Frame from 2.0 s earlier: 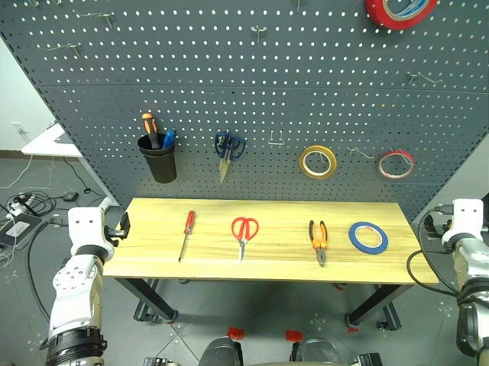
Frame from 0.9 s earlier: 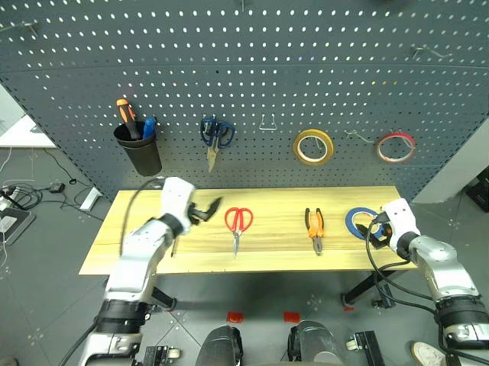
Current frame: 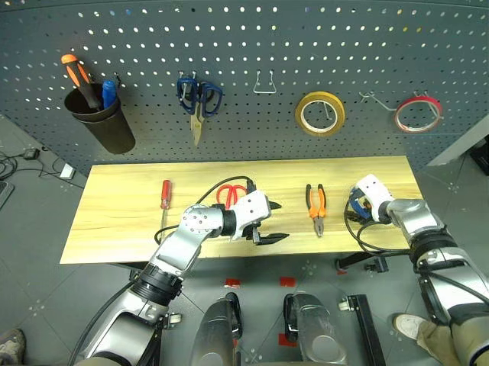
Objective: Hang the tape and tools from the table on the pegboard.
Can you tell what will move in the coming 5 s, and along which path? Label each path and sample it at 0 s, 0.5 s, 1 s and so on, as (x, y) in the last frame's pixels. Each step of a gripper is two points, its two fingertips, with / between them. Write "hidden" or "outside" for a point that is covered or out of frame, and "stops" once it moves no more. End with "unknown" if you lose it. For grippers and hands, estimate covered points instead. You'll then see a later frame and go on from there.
blue tape roll: (368, 202) (372, 198) (380, 153) (391, 112) (371, 118) (359, 112) (360, 112) (362, 114) (359, 113) stops
orange-handled pliers: (316, 210) (318, 210) (317, 209) (319, 210) (316, 209) (313, 208) (314, 208) (313, 207) (305, 180) (296, 147) (274, 81)
left gripper: (282, 206)/(290, 235) (283, 202)/(292, 230) (285, 163)/(300, 191) (288, 140)/(307, 168) (293, 138)/(311, 165) (270, 162)/(288, 188) (228, 211)/(238, 239) (234, 210)/(244, 238) (224, 195)/(238, 221) (211, 176)/(231, 199) (200, 156)/(224, 176)
right gripper: (345, 213)/(365, 198) (351, 197)/(362, 191) (353, 167)/(365, 161) (361, 133)/(372, 126) (345, 131)/(363, 124) (339, 174)/(370, 158) (301, 203)/(327, 194) (305, 203)/(324, 201) (297, 181)/(313, 179) (286, 155)/(303, 151) (266, 98)/(282, 94)

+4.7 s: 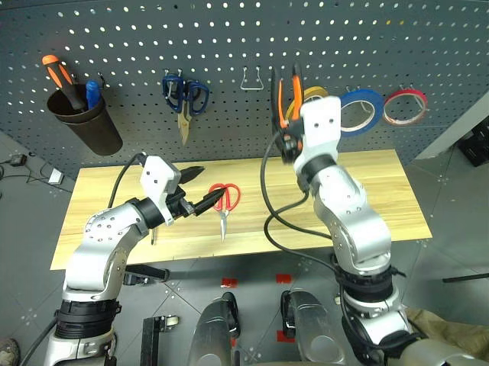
blue tape roll: (357, 112) (356, 114) (358, 116) (360, 117) (363, 118) (364, 119) (361, 119) (360, 118) (361, 119) (359, 119) (355, 117)
orange-handled pliers: (288, 109) (264, 62) (248, 35) (253, 43) (258, 51) (264, 63) (266, 74) (264, 73) (266, 74) (263, 74) (258, 74)
red-handled scissors: (224, 207) (224, 207) (225, 207) (227, 207) (229, 206) (229, 206) (228, 207) (228, 207) (230, 207) (228, 202) (210, 172)
left gripper: (205, 168)/(226, 189) (198, 148)/(223, 167) (193, 133)/(221, 149) (198, 132)/(226, 147) (203, 132)/(230, 146) (207, 140)/(235, 152) (208, 177)/(237, 185) (214, 215)/(236, 217) (222, 216)/(234, 217) (219, 212)/(224, 213) (199, 184)/(205, 186)
right gripper: (280, 126)/(296, 121) (256, 80)/(273, 75) (238, 55)/(255, 50) (243, 64)/(260, 60) (248, 73)/(265, 69) (253, 87)/(274, 82) (257, 147)/(283, 135) (260, 220)/(280, 197) (259, 221)/(279, 196) (260, 213)/(280, 186) (254, 197)/(277, 165)

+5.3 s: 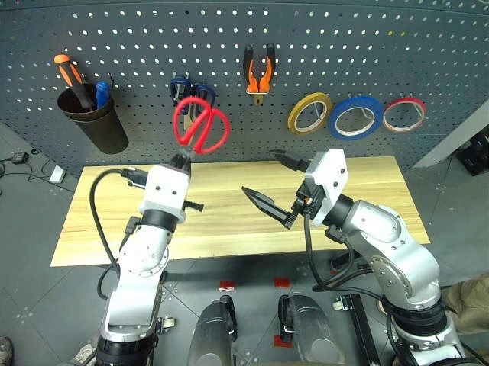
blue tape roll: (355, 117) (353, 117) (349, 116) (347, 116) (354, 112) (357, 105) (351, 107) (343, 116) (335, 124) (320, 125) (309, 128)
orange-handled pliers: (259, 74) (256, 74) (251, 74) (249, 74) (253, 67) (251, 57) (246, 60) (244, 72) (241, 85) (227, 90) (218, 97)
red-handled scissors: (196, 139) (188, 123) (183, 120) (179, 113) (179, 108) (173, 100) (169, 104) (171, 113) (172, 122) (160, 128) (153, 134)
red-handled screwdriver: hidden hidden hidden hidden (152, 208) (149, 205) (126, 179) (73, 113) (20, 47) (24, 47) (41, 108)
left gripper: (182, 150)/(189, 152) (175, 137)/(182, 138) (165, 163)/(184, 164) (140, 203)/(175, 203) (128, 203)/(158, 203) (140, 198)/(158, 198) (122, 168)/(132, 167) (68, 95)/(81, 94) (14, 22)/(30, 20) (15, 31)/(33, 30) (10, 73)/(39, 69)
right gripper: (242, 188)/(269, 152) (241, 180)/(268, 146) (240, 177)/(269, 147) (230, 185)/(258, 160) (213, 195)/(239, 170) (206, 201)/(231, 174) (200, 197)/(227, 170) (192, 183)/(222, 154) (184, 169)/(217, 139) (163, 150)/(200, 117) (154, 149)/(192, 113)

